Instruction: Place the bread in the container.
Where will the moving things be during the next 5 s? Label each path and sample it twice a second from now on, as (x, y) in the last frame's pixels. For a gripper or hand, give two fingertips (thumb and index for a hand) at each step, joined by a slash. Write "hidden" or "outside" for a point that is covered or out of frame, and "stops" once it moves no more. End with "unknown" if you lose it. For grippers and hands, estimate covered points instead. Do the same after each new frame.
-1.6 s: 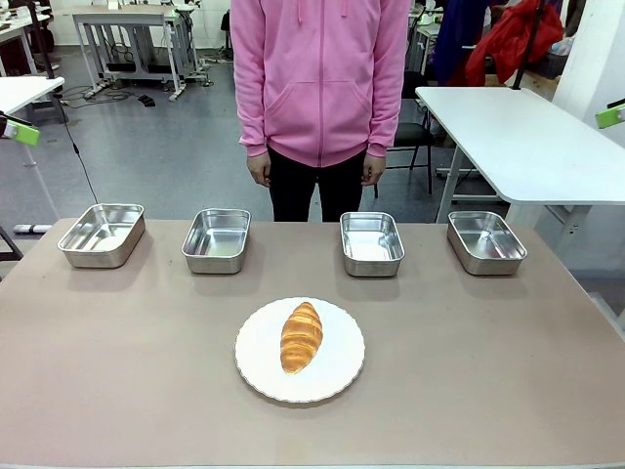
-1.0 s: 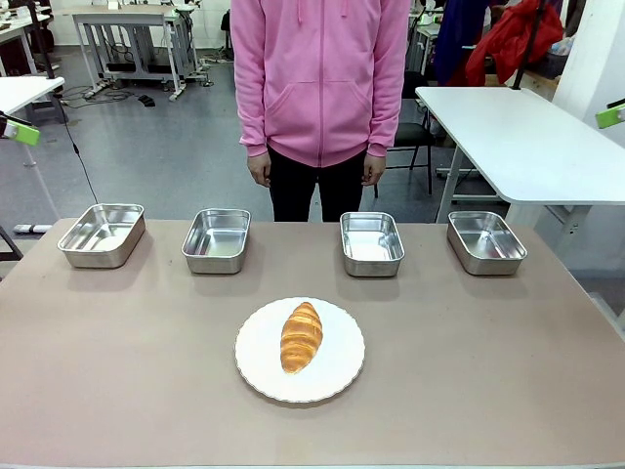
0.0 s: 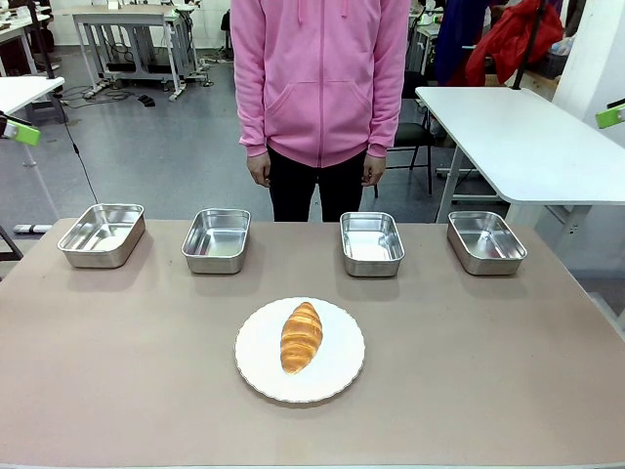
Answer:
hand on the right: (364, 181)/(363, 186) (364, 181)/(363, 186) (364, 181)/(363, 186) (364, 181)/(363, 186) (364, 181)/(363, 186) (364, 181)/(363, 186) (364, 181)/(363, 186) (364, 181)/(363, 186) (363, 183)/(361, 188) (365, 186)/(365, 192) (370, 192)/(372, 201)

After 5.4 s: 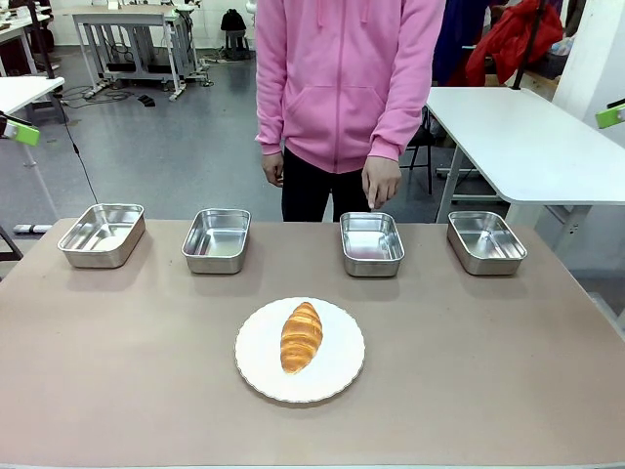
hand on the left: (279, 181)/(281, 187) (294, 180)/(295, 186) (272, 183)/(274, 189) (251, 187)/(253, 192) (252, 188)/(254, 193) (253, 188)/(255, 193) (254, 189)/(256, 194) stops
robot's right gripper: (611, 113)/(599, 120) (611, 113)/(599, 120) (611, 113)/(599, 120) (601, 110)/(587, 116) (494, 112)/(460, 107) (409, 185)/(359, 177) (391, 253)/(339, 247) (388, 245)/(336, 238) (354, 280)/(301, 274) (332, 313)/(281, 305) (324, 333)/(275, 326)

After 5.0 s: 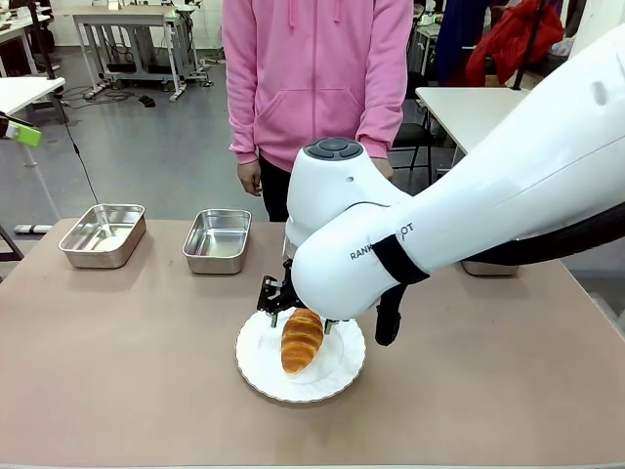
golden croissant: (302, 337) (301, 337) (300, 337) (310, 309) (323, 274) (335, 239) (363, 211) (368, 228) (371, 231) (366, 240) (363, 246)
robot's right gripper: (324, 333)/(275, 326) (318, 345)/(275, 338) (314, 346)/(285, 342) (311, 344)/(290, 341) (311, 333)/(290, 330) (337, 251)/(316, 251) (368, 215)/(349, 216) (370, 231)/(355, 233) (372, 234)/(357, 235) (377, 228)/(352, 230) (383, 224)/(347, 227)

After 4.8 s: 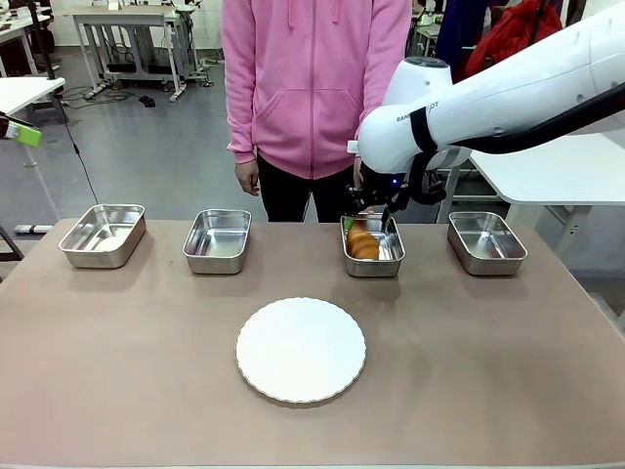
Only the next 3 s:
hand on the right: (360, 196)/(370, 212) (360, 196)/(370, 212) (360, 196)/(370, 212) (361, 196)/(371, 211) (365, 188)/(370, 197) (366, 183)/(368, 190) (365, 179)/(365, 185)
robot's right gripper: (382, 225)/(348, 227) (385, 226)/(349, 229) (384, 226)/(348, 229) (384, 226)/(348, 228) (410, 217)/(370, 222) (447, 239)/(402, 249) (445, 247)/(400, 256)

